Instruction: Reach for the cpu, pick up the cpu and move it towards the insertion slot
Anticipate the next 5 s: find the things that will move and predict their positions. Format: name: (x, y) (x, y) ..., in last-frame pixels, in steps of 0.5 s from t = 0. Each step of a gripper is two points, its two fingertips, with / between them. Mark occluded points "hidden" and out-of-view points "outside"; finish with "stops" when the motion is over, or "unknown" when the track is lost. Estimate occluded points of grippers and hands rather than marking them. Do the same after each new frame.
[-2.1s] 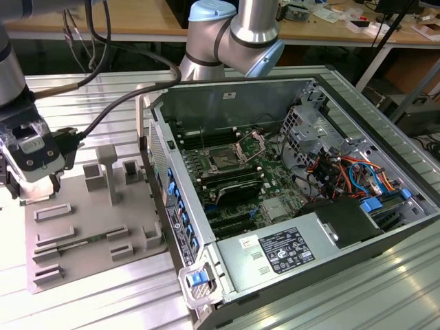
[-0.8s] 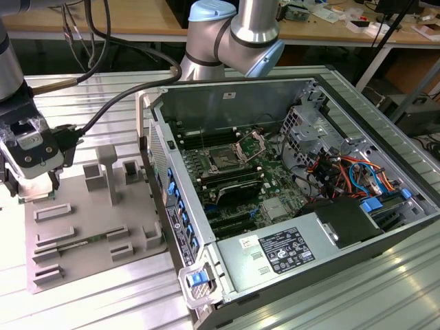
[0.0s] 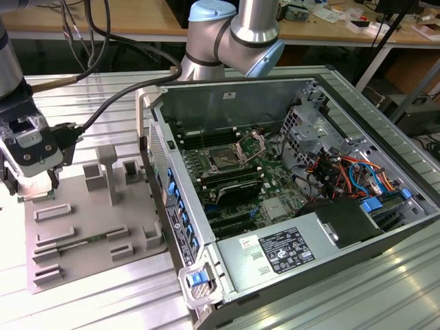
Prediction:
silver square CPU chip: (34, 186) (34, 186) (34, 185) (33, 185) (33, 184) (32, 183) (32, 182) (32, 181) (31, 180) stops
gripper: (54, 180)/(18, 187) (53, 179)/(18, 186) (53, 179)/(18, 186) (53, 178)/(17, 185) (53, 178)/(17, 185) (52, 177)/(17, 184) (52, 176)/(16, 183) (52, 175)/(16, 182) stops

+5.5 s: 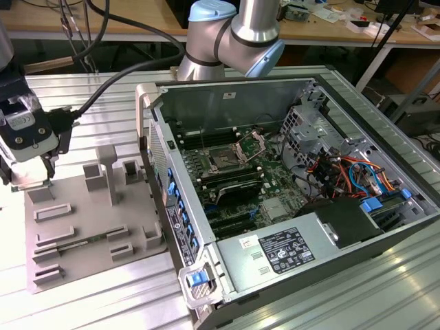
silver square CPU chip: (30, 176) (29, 175) (29, 174) (29, 173) (28, 173) (28, 172) (27, 171) (27, 170) stops
gripper: (49, 170)/(13, 176) (49, 169)/(12, 175) (49, 168)/(12, 175) (49, 167)/(11, 174) (49, 166)/(11, 173) (48, 166)/(11, 173) (48, 165)/(11, 172) (48, 164)/(10, 170) stops

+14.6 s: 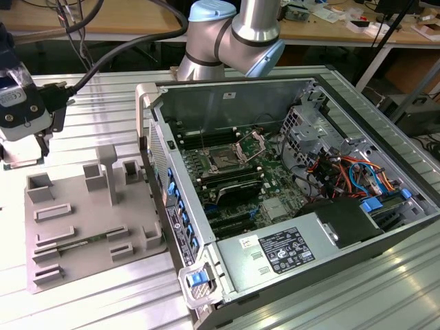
silver square CPU chip: (22, 154) (22, 153) (21, 152) (21, 153) (19, 157) (18, 160) (16, 157) (14, 153) (11, 147) (9, 142) (8, 138)
gripper: (44, 148)/(5, 154) (43, 146)/(4, 153) (43, 145)/(4, 151) (43, 147)/(4, 154) (43, 155)/(3, 161) (42, 155)/(2, 161) (41, 152)/(0, 159) (40, 148)/outside (38, 143)/outside (35, 138)/outside (33, 132)/outside

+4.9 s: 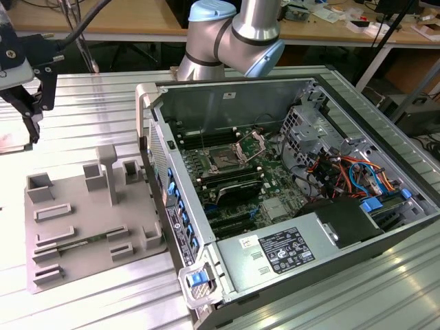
silver square CPU chip: (8, 138) (8, 137) (9, 136) (10, 135) (13, 134) (16, 134) (19, 133) (22, 133) (25, 133) (29, 133) (35, 132)
gripper: (34, 134)/outside (33, 131)/outside (33, 131)/outside (36, 131)/outside (40, 130)/outside (42, 130)/outside (45, 130)/(1, 136) (47, 129)/(4, 135) (50, 129)/(7, 135) (55, 129)/(11, 134) (58, 128)/(16, 134)

